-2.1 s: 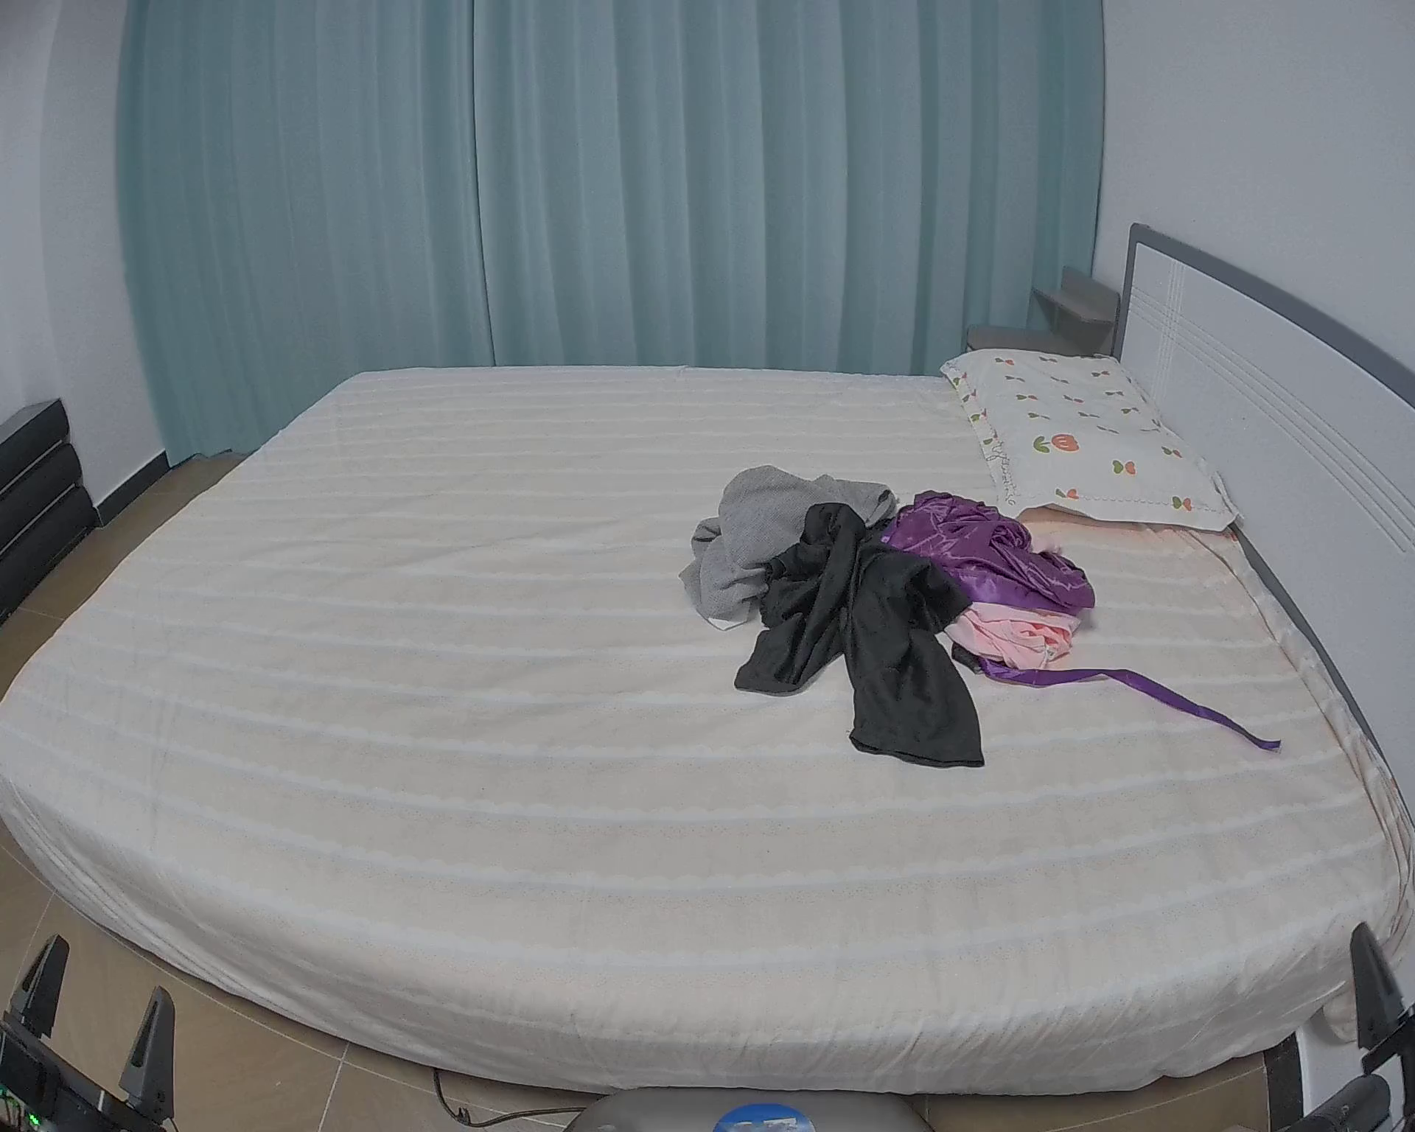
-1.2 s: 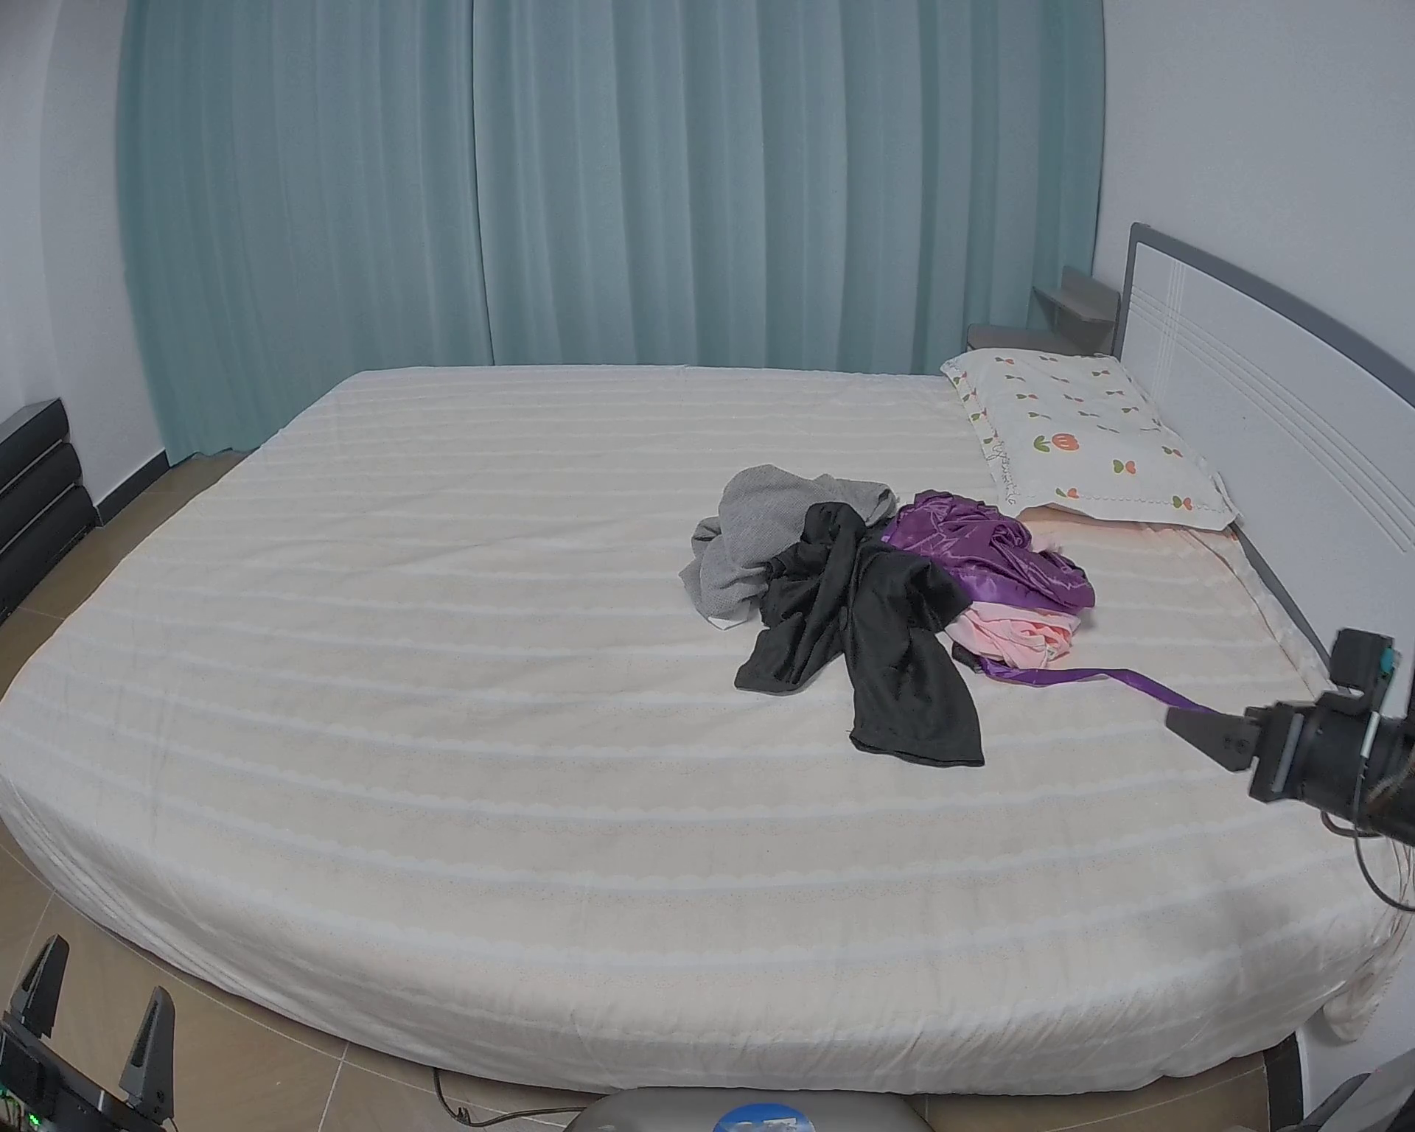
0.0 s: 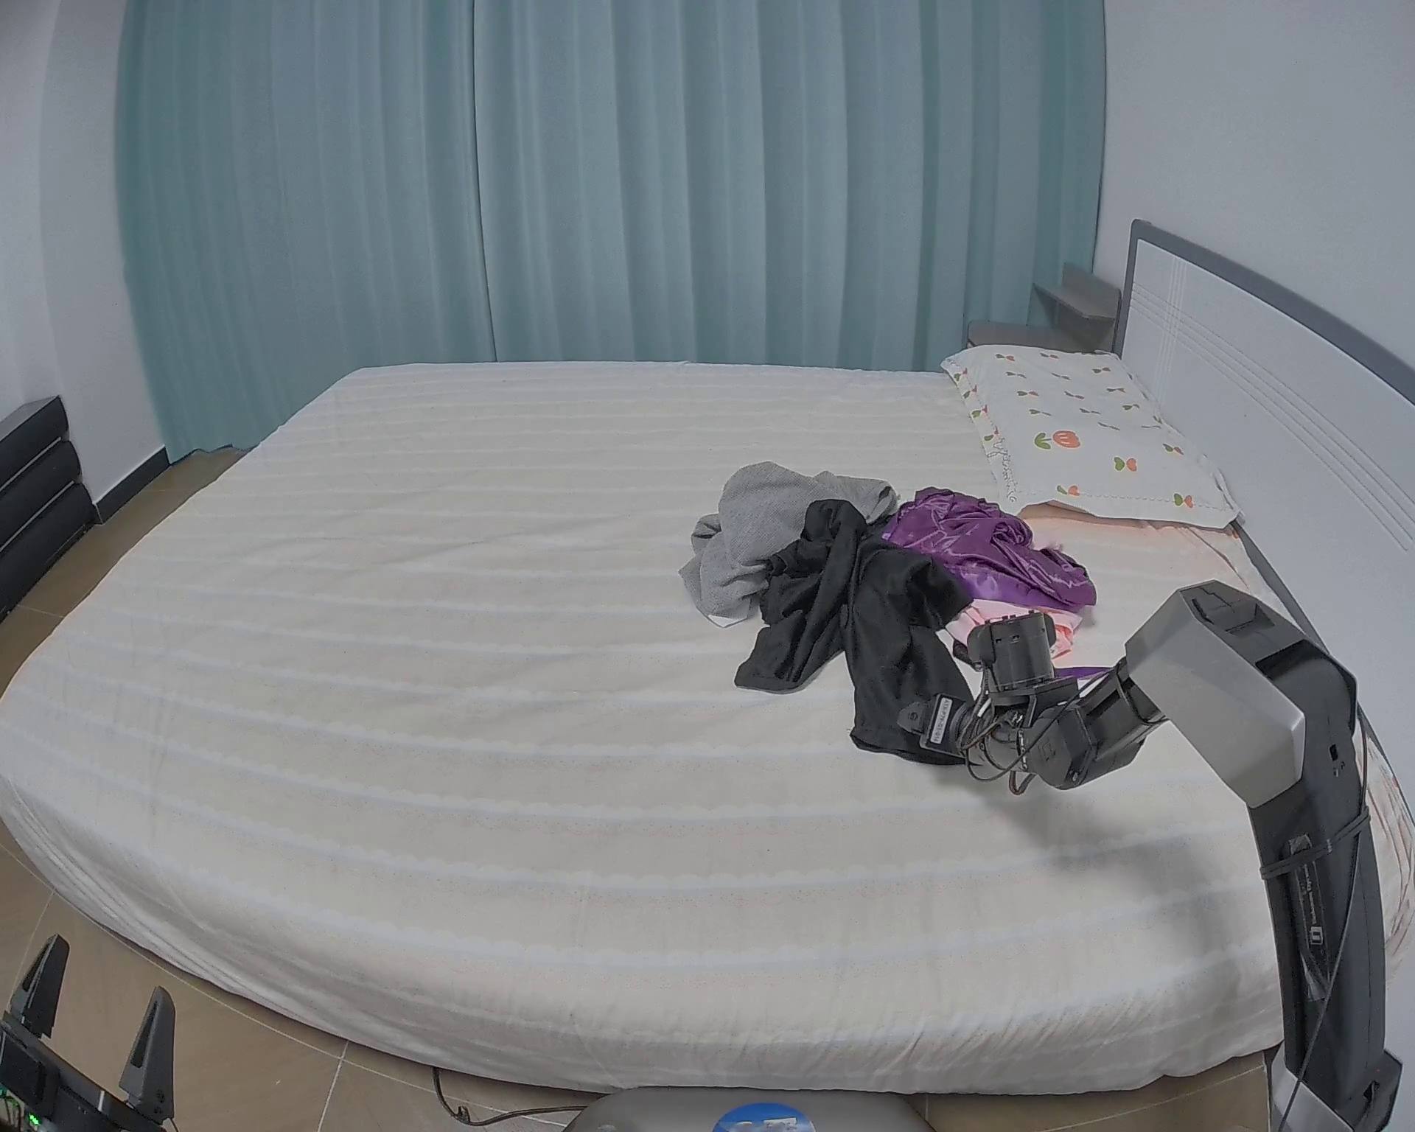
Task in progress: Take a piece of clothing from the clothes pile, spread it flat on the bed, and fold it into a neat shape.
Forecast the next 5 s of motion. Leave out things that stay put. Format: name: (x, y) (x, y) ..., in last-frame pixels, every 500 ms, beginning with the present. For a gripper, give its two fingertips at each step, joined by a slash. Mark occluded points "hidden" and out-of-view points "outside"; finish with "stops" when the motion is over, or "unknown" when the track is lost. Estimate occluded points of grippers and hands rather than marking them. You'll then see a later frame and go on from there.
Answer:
black T-shirt: (871, 628) (870, 627) (869, 624) (862, 631) (886, 657) (905, 657) (905, 658) (900, 659) (889, 699) (891, 699) (896, 689)
robot's left gripper: (66, 942)/(164, 993) (66, 942)/(164, 993) (67, 942)/(164, 993) (66, 942)/(164, 993) (67, 939)/(171, 999) (2, 869)/(82, 919) (150, 794)/(247, 849) (381, 755)/(491, 775) (644, 771)/(752, 785) (689, 789)/(790, 798) (706, 793)/(801, 801)
robot's right gripper: (906, 720)/(984, 741) (909, 732)/(968, 746) (930, 737)/(936, 739) (945, 675)/(950, 678) (974, 553)/(979, 558) (999, 488)/(1003, 493) (992, 469)/(996, 474) (980, 478)/(984, 483) (951, 541)/(955, 545) (935, 549)/(938, 553) (947, 500)/(949, 506)

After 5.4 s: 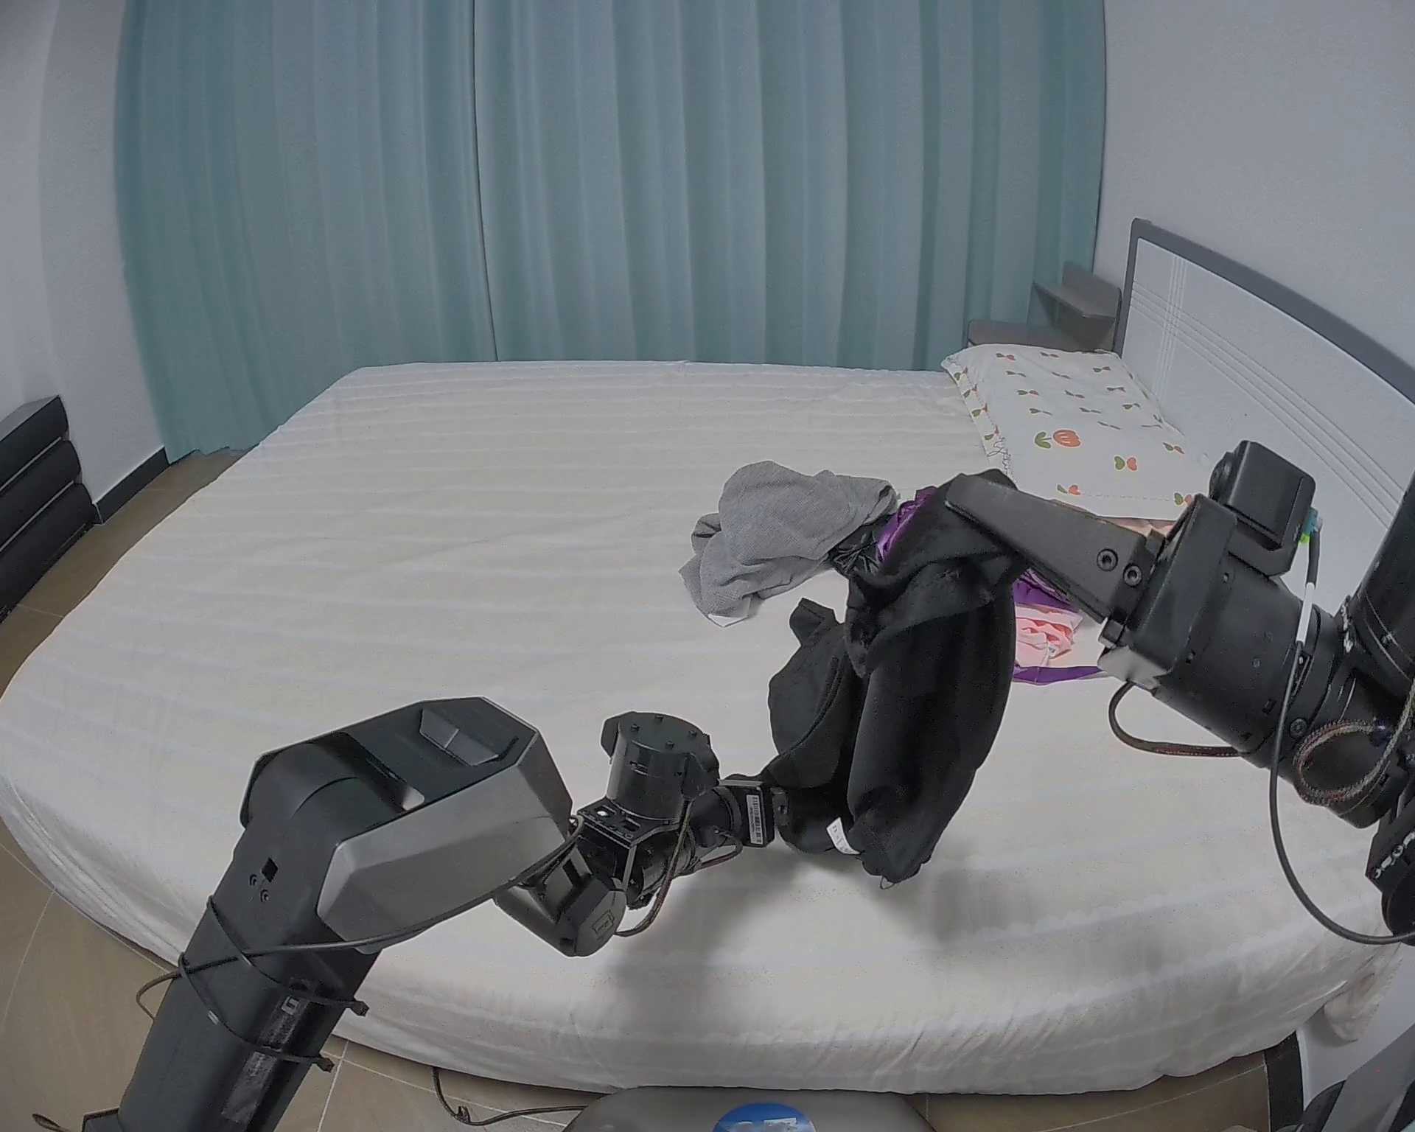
black T-shirt: (900, 681) (898, 721) (842, 606) (723, 680) (712, 763) (715, 761) (717, 743) (741, 727) (766, 715) (781, 708) (792, 714)
robot's left gripper: (713, 777)/(796, 781) (684, 751)/(690, 751) (498, 563)/(504, 560) (431, 581)/(436, 576) (441, 719)/(447, 715) (441, 734)/(446, 730) (437, 728)/(442, 724) (433, 696)/(437, 691) (421, 661)/(425, 656) (417, 636)/(422, 631) (419, 637)/(423, 632)
robot's right gripper: (958, 492)/(960, 498) (987, 505)/(990, 510) (1021, 347)/(1025, 353) (995, 545)/(1000, 549) (995, 640)/(1000, 644) (1000, 639)/(1005, 643) (1002, 630)/(1007, 634) (1004, 618)/(1009, 622) (1016, 605)/(1020, 610) (1032, 576)/(1036, 581) (1030, 565)/(1034, 570)

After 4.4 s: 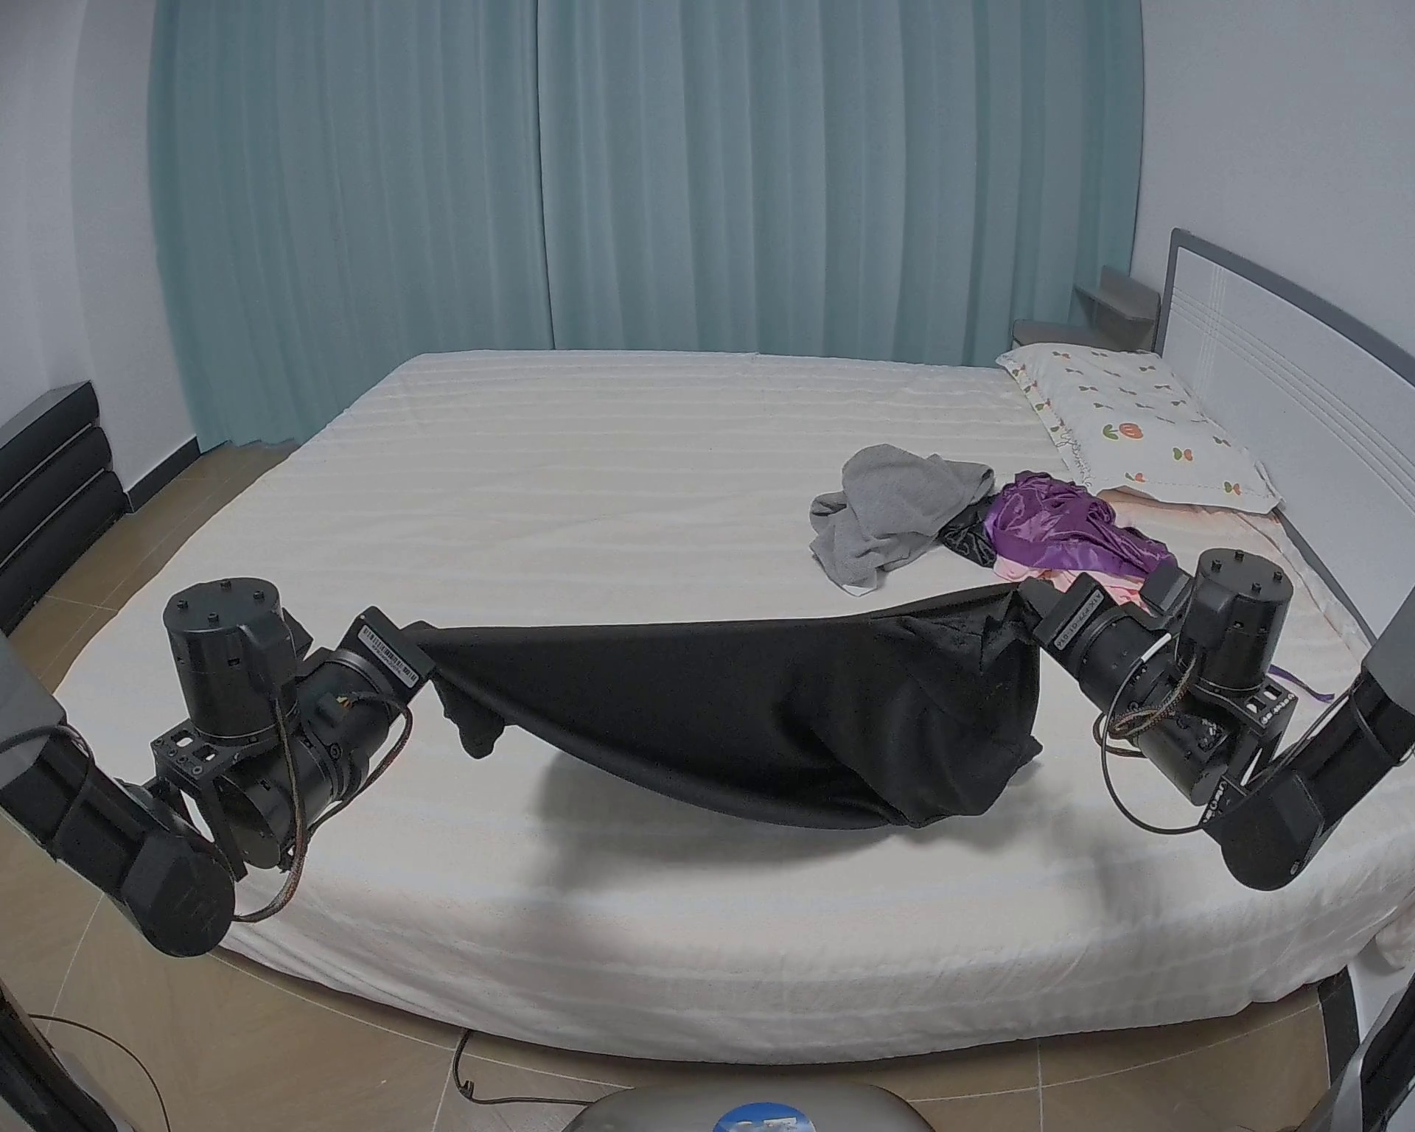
black T-shirt: (778, 707) (792, 712) (796, 721) (799, 732) (809, 705) (795, 616) (762, 616) (752, 691) (753, 760) (754, 816) (755, 815)
robot's left gripper: (417, 640)/(422, 635) (419, 637)/(423, 631) (422, 647)/(426, 642) (432, 661)/(436, 656) (424, 671)/(428, 666) (398, 523)/(404, 517) (437, 482)/(443, 477) (487, 509)/(492, 505) (532, 587)/(536, 583) (501, 657)/(568, 604) (480, 629)/(545, 573)
robot's right gripper: (1032, 588)/(1036, 593) (1031, 562)/(1036, 567) (1027, 571)/(1032, 576) (1023, 584)/(1027, 589) (1086, 557)/(1091, 562) (1176, 309)/(1180, 317) (1057, 293)/(1062, 299) (1003, 365)/(1008, 370) (953, 494)/(959, 498) (914, 603)/(981, 639) (941, 646)/(1002, 694)

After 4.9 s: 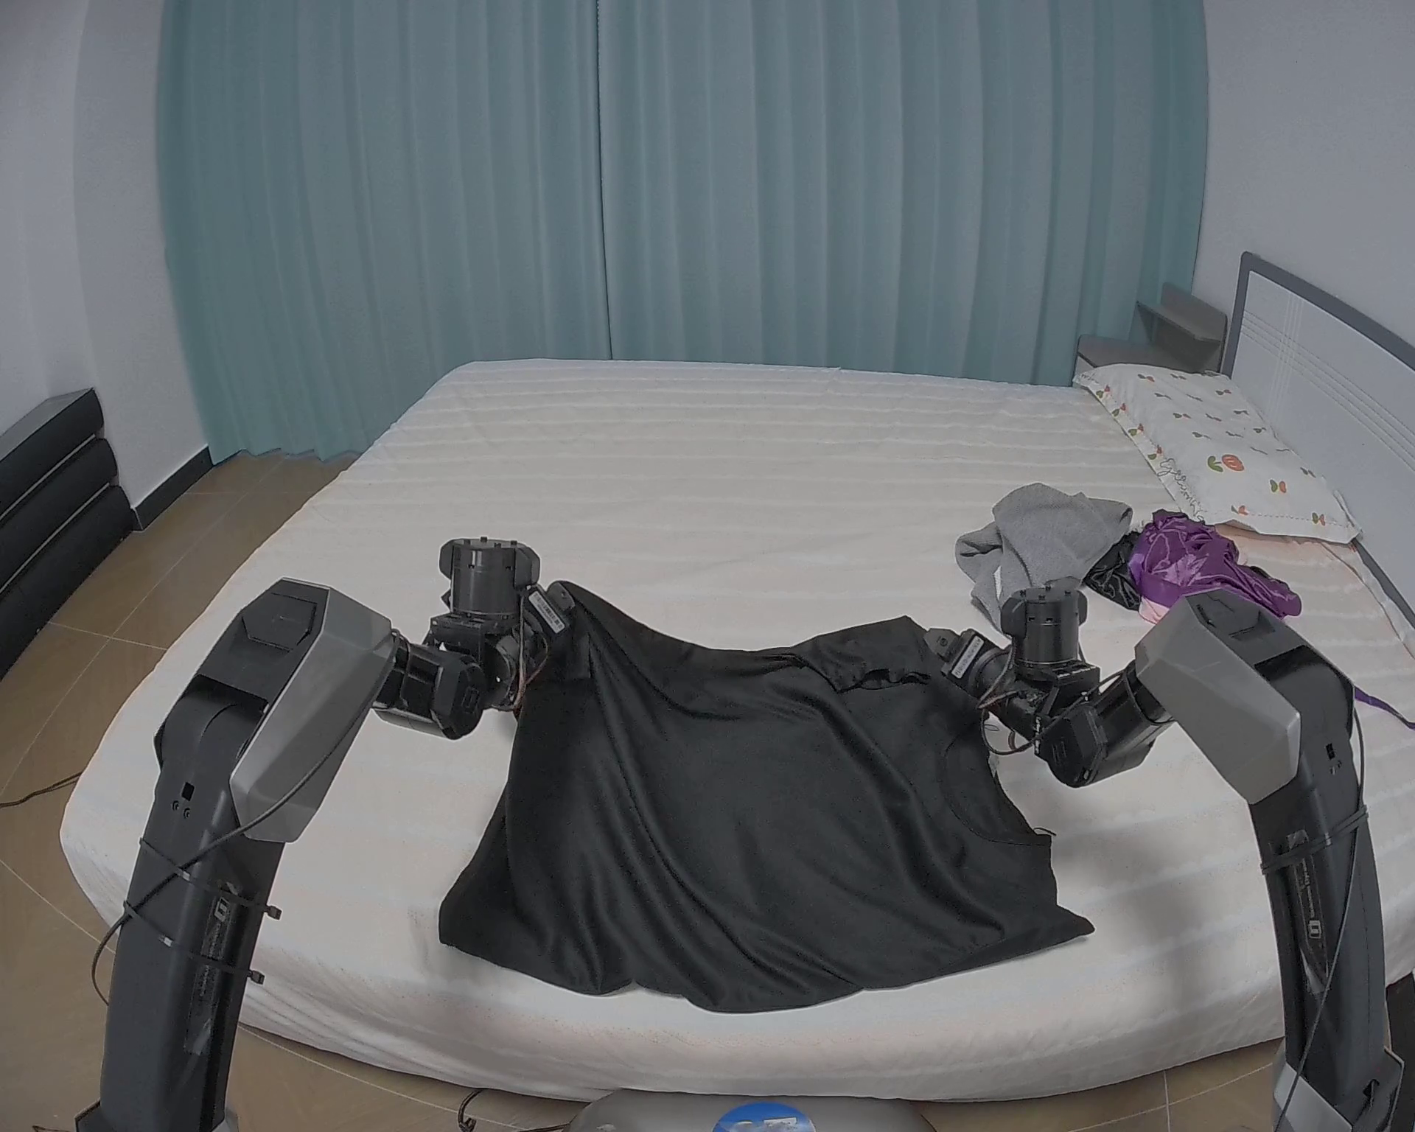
black T-shirt: (754, 816) (761, 814) (761, 814) (761, 814) (761, 810) (764, 791) (765, 787) (760, 787) stops
robot's left gripper: (489, 651)/(556, 596) (482, 708)/(553, 659) (446, 685)/(503, 614) (425, 737)/(473, 658) (414, 842)/(465, 763) (418, 914)/(486, 850) (432, 898)/(506, 842) (454, 887)/(458, 884) (429, 885)/(433, 881) (419, 874)/(423, 871) (380, 839)/(384, 836)
robot's right gripper: (935, 636)/(998, 680) (952, 661)/(1012, 712) (952, 667)/(1012, 716) (950, 685)/(1011, 730) (990, 756)/(1054, 803) (1004, 779)/(1067, 825) (1002, 791)/(1067, 835) (1008, 819)/(1079, 850) (1004, 845)/(1074, 872) (1051, 878)/(1055, 879) (1081, 861)/(1086, 862)

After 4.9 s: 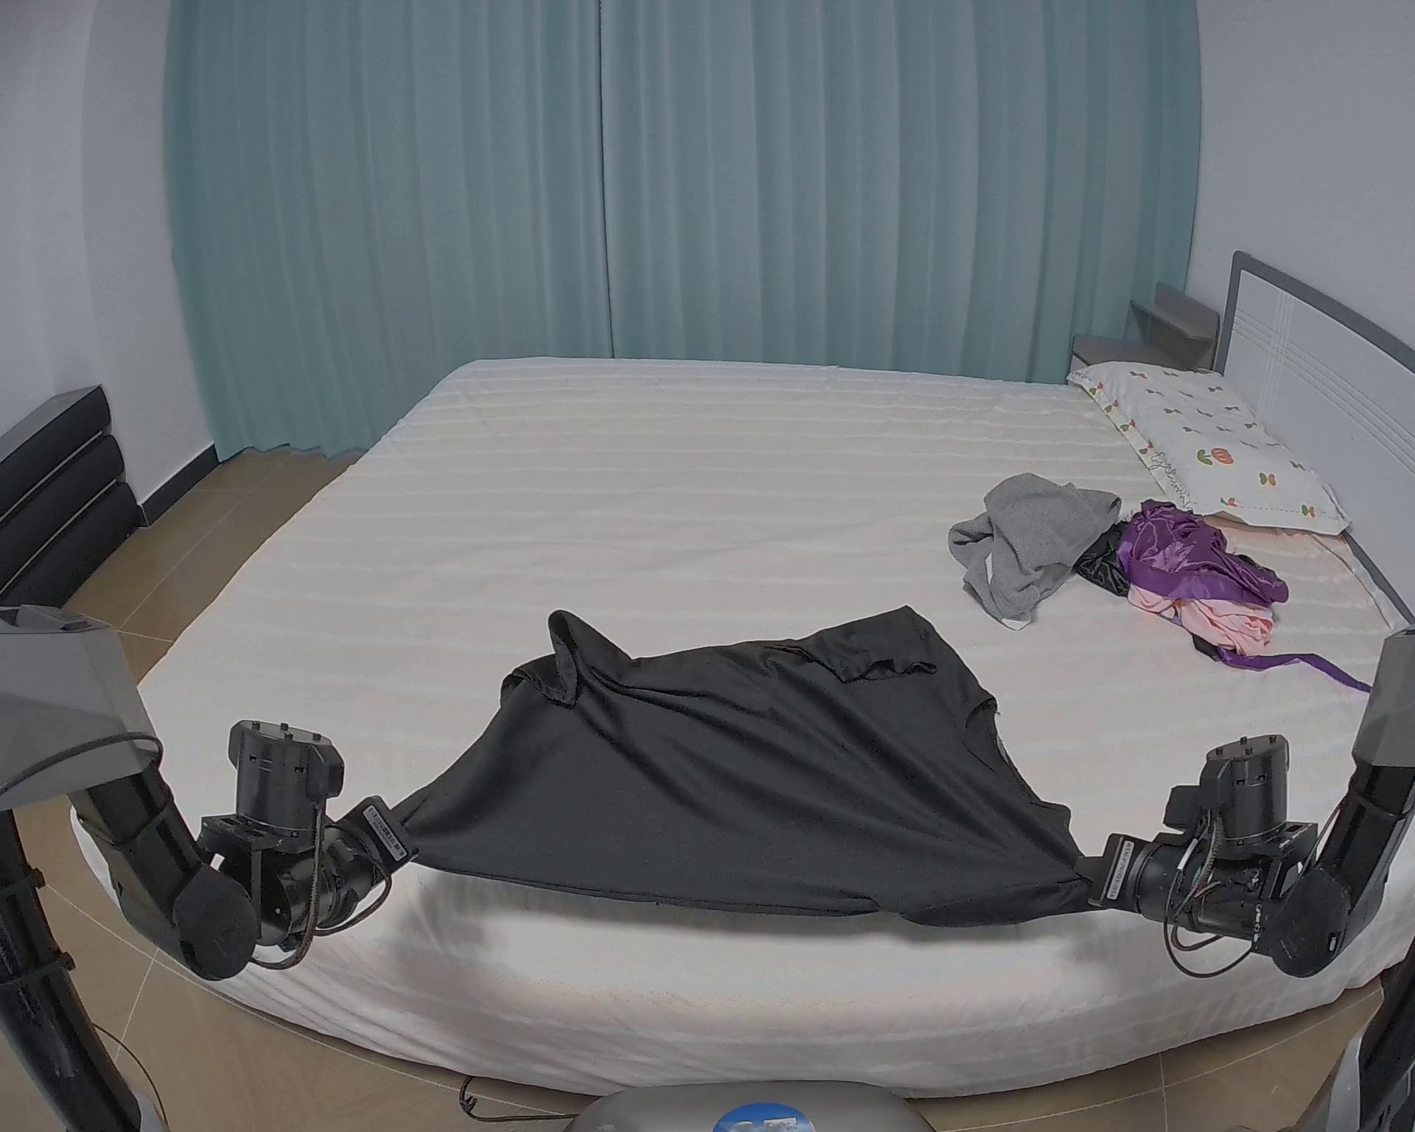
black T-shirt: (756, 778) (746, 776) (738, 774) (738, 774) (740, 775) (747, 784) (755, 792) (761, 800) (761, 811) (758, 811) (742, 817)
robot's left gripper: (388, 846)/(392, 843) (376, 815)/(380, 811) (407, 826)/(411, 822) (411, 839)/(415, 835) (417, 846)/(420, 842) (416, 849)/(420, 845) (407, 854)/(411, 850) (393, 866)/(397, 863) (398, 888)/(403, 885) (392, 915)/(396, 912) (343, 917)/(348, 916)
robot's right gripper: (1081, 865)/(1085, 866) (1070, 802)/(1074, 803) (981, 754)/(1041, 787) (1007, 828)/(1070, 860) (984, 876)/(1051, 894) (980, 882)/(1002, 887) (1030, 902)/(1033, 904) (1063, 976)/(1066, 976) (1037, 939)/(1100, 940) (1011, 867)/(1075, 879) (1004, 814)/(1065, 847)

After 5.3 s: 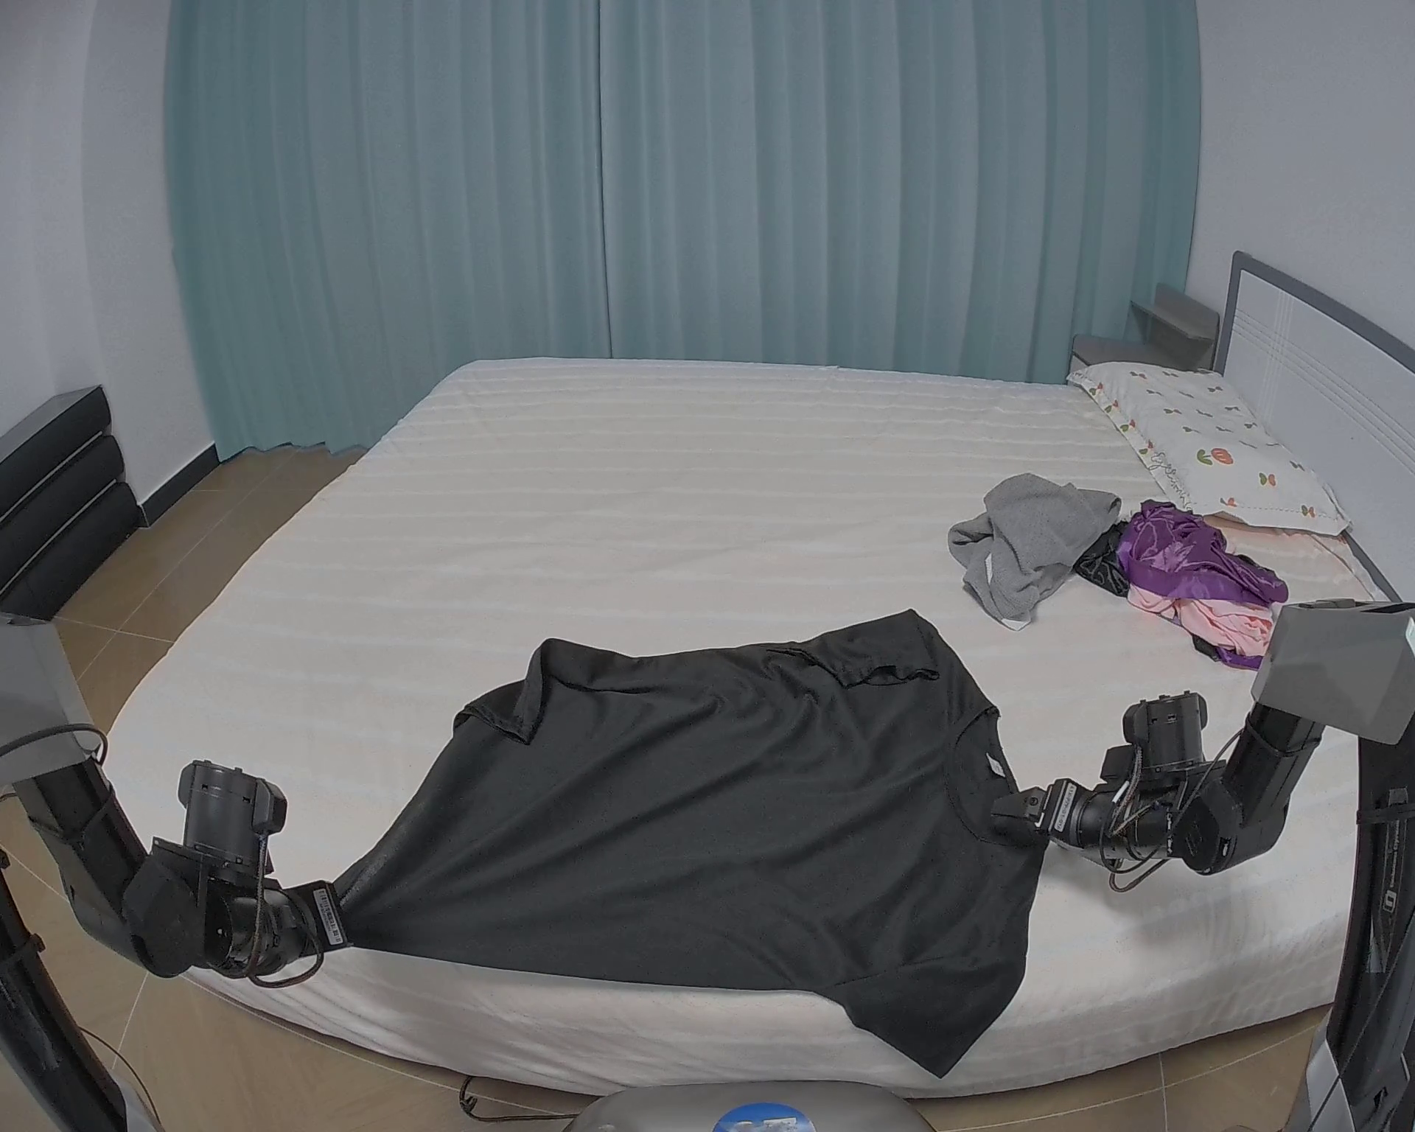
black T-shirt: (732, 820) (732, 825) (732, 829) (731, 830) (730, 831) (738, 833) (757, 847) (758, 876) stops
robot's left gripper: (318, 929)/(323, 928) (327, 945)/(332, 944) (351, 966)/(356, 965) (321, 958)/(414, 935) (336, 905)/(418, 856) (339, 901)/(419, 849) (344, 898)/(422, 842) (363, 894)/(436, 832) (428, 807)/(498, 738) (548, 783)/(622, 726) (532, 745)/(603, 694)
robot's right gripper: (997, 810)/(1060, 842) (1018, 837)/(1025, 840) (1051, 810)/(1057, 813) (1022, 778)/(1080, 827) (1021, 784)/(1072, 842) (1021, 790)/(1070, 850) (1023, 791)/(1072, 851) (1023, 793)/(1072, 853) (1018, 799)/(1068, 858) stops

